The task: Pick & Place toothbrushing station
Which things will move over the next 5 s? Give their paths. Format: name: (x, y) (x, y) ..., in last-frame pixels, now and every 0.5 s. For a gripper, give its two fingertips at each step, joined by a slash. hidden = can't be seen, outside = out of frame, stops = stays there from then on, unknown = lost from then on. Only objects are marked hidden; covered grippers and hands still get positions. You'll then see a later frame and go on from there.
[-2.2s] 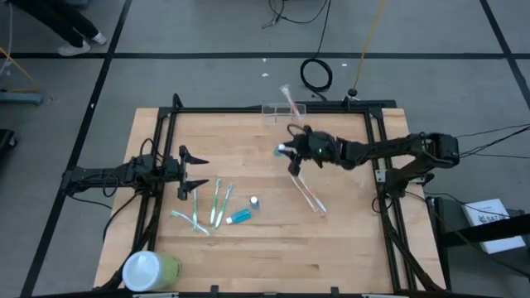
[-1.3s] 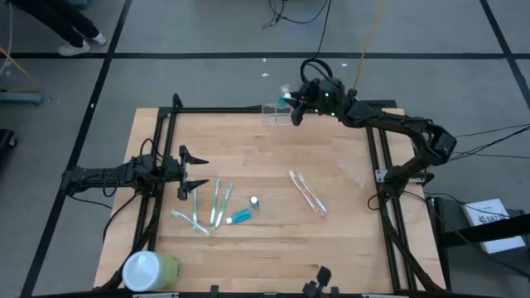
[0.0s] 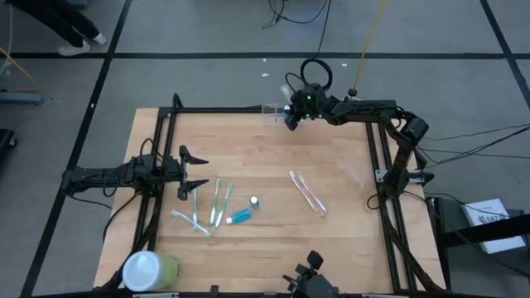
wrapped orange toothbrush: (312, 194) (312, 194) (312, 194) (312, 194) (312, 194) (312, 193) (312, 191) (312, 189) (312, 188) (313, 187) (314, 183)
robot's right gripper: (285, 111)/(287, 108) (285, 113)/(288, 109) (285, 112)/(288, 108) (287, 116)/(290, 111) (305, 166)/(308, 160) (301, 179)/(304, 174) (298, 180)/(301, 175) (301, 173)/(304, 168) stops

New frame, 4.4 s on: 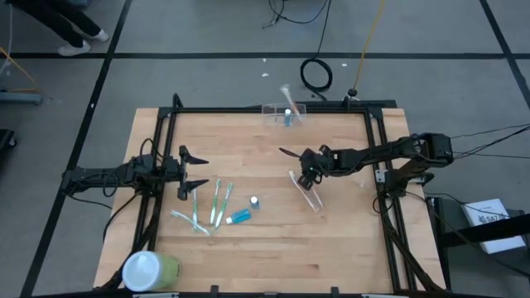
wrapped orange toothbrush: (312, 188) (314, 183) (316, 179) (315, 169) (307, 138) (299, 108) (301, 98) (299, 99) (298, 103) stops
robot's right gripper: (303, 169)/(306, 164) (303, 172)/(306, 166) (303, 170)/(305, 168) (297, 164)/(297, 164) (290, 139)/(290, 139) (295, 96)/(295, 96) (300, 82)/(300, 82) (296, 87)/(296, 87) (296, 91)/(296, 91) (295, 92)/(297, 90) (293, 90)/(299, 85)

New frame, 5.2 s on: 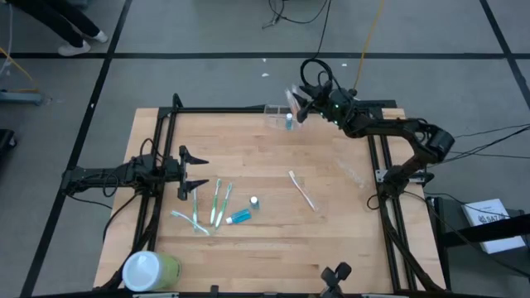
wrapped pink toothbrush: (303, 191) (303, 191) (303, 191) (303, 191) (303, 191) (303, 191) (304, 188) (305, 182) (306, 177) (301, 162) (298, 134)
robot's right gripper: (294, 93)/(299, 87) (294, 133)/(297, 127) (301, 129)/(304, 125) (302, 124)/(306, 119) (294, 152)/(296, 146) (291, 179)/(297, 166) (288, 180)/(293, 169) (292, 175)/(296, 169) (290, 171)/(291, 170) (285, 158)/(285, 157) (284, 130)/(285, 129)

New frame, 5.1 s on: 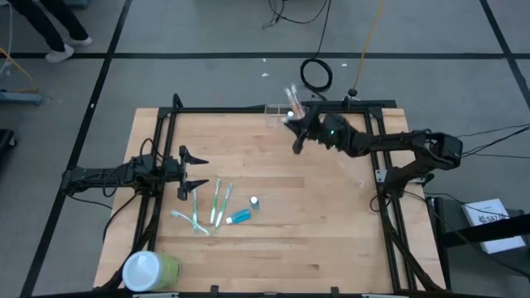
wrapped pink toothbrush: (297, 128) (301, 101) (302, 98) (300, 102) (300, 105) (299, 106) (299, 106) (298, 104) stops
robot's right gripper: (285, 122)/(286, 121) (295, 88)/(295, 88) (299, 83)/(299, 83) (296, 90)/(297, 90) (296, 93)/(296, 93) (296, 95)/(297, 94) (293, 96)/(298, 93) (296, 91)/(302, 87) (297, 105)/(302, 101) (296, 108)/(302, 104) (285, 114)/(289, 109)

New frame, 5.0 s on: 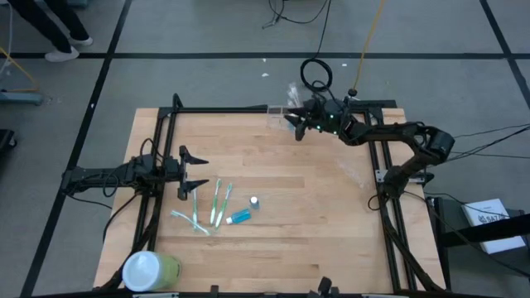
robot's left gripper: (209, 163)/(209, 180) (209, 163)/(209, 180) (209, 163)/(209, 180) (209, 163)/(209, 180) (209, 163)/(209, 180) (209, 163)/(209, 180) (209, 163)/(209, 180) (208, 161)/(208, 179) (214, 165)/(212, 180) (250, 202)/(244, 220) (257, 195)/(252, 212)
robot's right gripper: (285, 114)/(289, 109) (290, 104)/(293, 101) (292, 125)/(294, 122) (314, 126)/(318, 123) (307, 120)/(310, 117) (306, 114)/(309, 112) (311, 129)/(314, 125) (306, 166)/(305, 162) (309, 160)/(308, 155) stops

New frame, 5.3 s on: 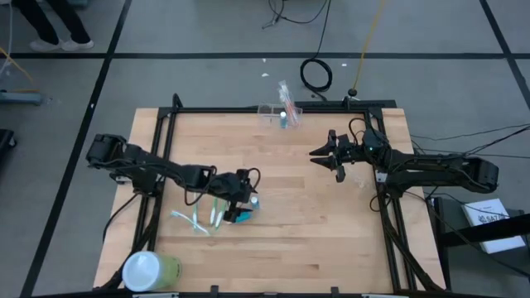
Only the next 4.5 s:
small blue bottle with white cap: (255, 203) (255, 203) (255, 203) (255, 203) (255, 201) (259, 183) (264, 147) (270, 107) (276, 104) (277, 107)
robot's left gripper: (258, 193)/(253, 210) (258, 192)/(254, 208) (258, 197)/(256, 206) (259, 199)/(257, 206) (259, 198)/(257, 205) (261, 187)/(260, 193) (268, 141)/(270, 146) (269, 97)/(272, 101) (275, 97)/(279, 101) (277, 101)/(280, 105)

